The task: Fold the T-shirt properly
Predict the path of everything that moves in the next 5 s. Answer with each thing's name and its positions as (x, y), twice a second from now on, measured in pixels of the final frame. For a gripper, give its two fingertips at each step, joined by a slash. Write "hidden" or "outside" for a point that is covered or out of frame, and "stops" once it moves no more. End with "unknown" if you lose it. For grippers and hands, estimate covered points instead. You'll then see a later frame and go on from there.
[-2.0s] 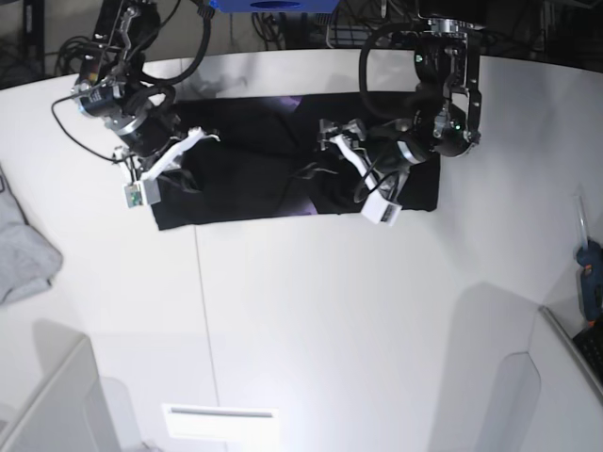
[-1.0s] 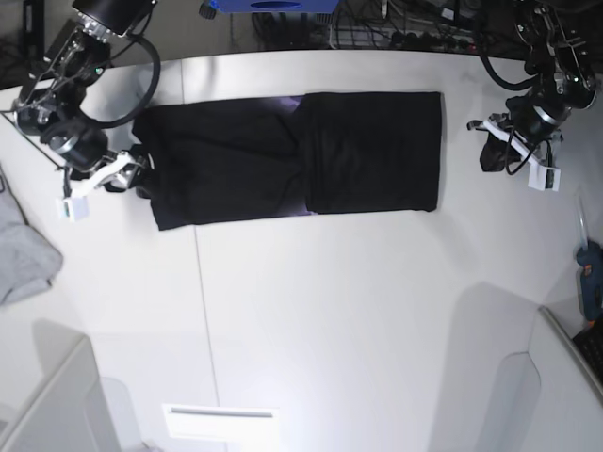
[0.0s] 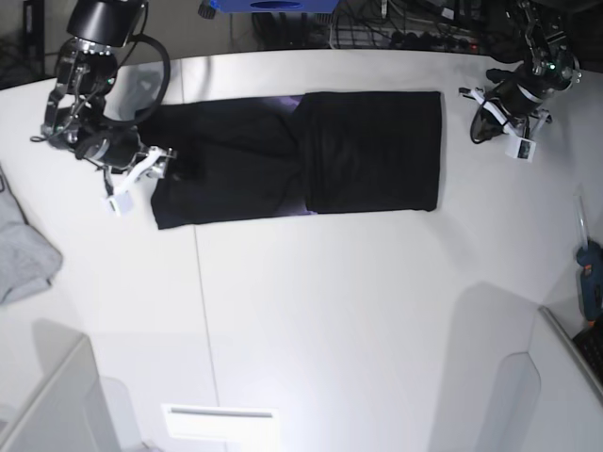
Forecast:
black T-shirt: (294, 157) (296, 160) (298, 162) (301, 165) (321, 166) (340, 167) (341, 166) stops
robot's left gripper: (475, 139)/(475, 139) (444, 141)/(444, 140) (426, 141)/(426, 141) (403, 149)/(403, 149) (405, 153)/(405, 153) (409, 152)/(409, 151) (409, 152)/(409, 151) (408, 149)/(408, 149) (421, 141)/(421, 141) (429, 131)/(429, 131) (489, 131)/(489, 131)
robot's right gripper: (188, 180)/(163, 176) (205, 176)/(180, 174) (194, 173)/(190, 173) (207, 186)/(203, 188) (261, 185)/(256, 187) (328, 183)/(323, 185) (335, 171)/(331, 173) (342, 170)/(338, 172) (361, 166)/(331, 179) (379, 174)/(350, 188) (451, 161)/(425, 181)

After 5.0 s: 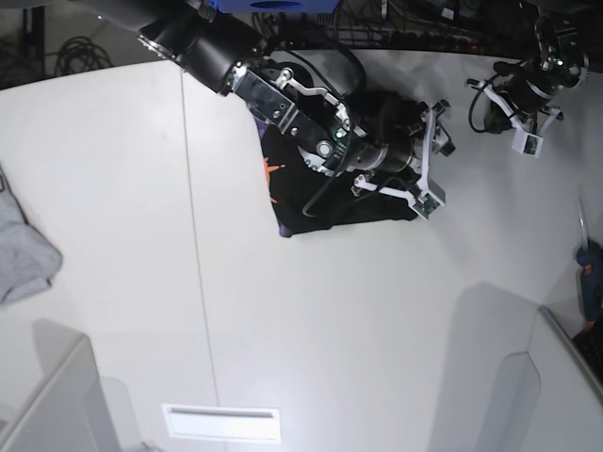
black T-shirt: (342, 161) (342, 161) (342, 161) (342, 161) (342, 161) (342, 161) (334, 161) (342, 159) (347, 152) (329, 148) (318, 160)
robot's left gripper: (489, 131)/(489, 131) (504, 128)/(504, 128) (503, 127)/(503, 127) (496, 122)/(496, 122) (460, 167)/(418, 146) (424, 168)/(387, 164) (415, 164)/(408, 165) (395, 160)/(393, 160) (396, 186)/(395, 184) (371, 201)/(371, 198) (341, 226)/(342, 223)
robot's right gripper: (451, 161)/(425, 181) (322, 198)/(322, 198) (375, 202)/(374, 202) (382, 225)/(382, 226) (296, 195)/(296, 195) (272, 203)/(271, 203) (249, 194)/(249, 194) (208, 184)/(208, 184) (182, 181)/(182, 181) (172, 158)/(171, 158) (187, 134)/(187, 134)

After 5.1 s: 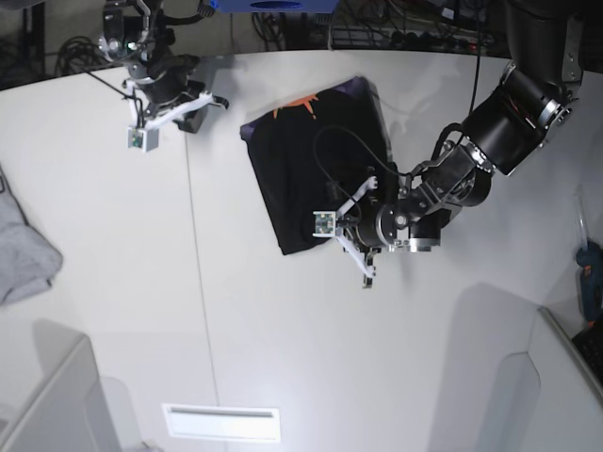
black T-shirt: (318, 164) (299, 173) (295, 172) stops
robot's left gripper: (335, 229)/(335, 226) (291, 229)/(291, 227) (285, 227)/(285, 225) (283, 253)/(286, 221) (296, 305)/(292, 268) (385, 315)/(385, 315) (473, 170)/(473, 170) (469, 48)/(469, 48) outside outside outside
robot's right gripper: (189, 141)/(188, 141) (193, 157)/(192, 157) (208, 150)/(208, 150) (208, 149)/(208, 149) (208, 149)/(207, 149) (174, 133)/(173, 133) (146, 62)/(145, 62) outside outside outside outside

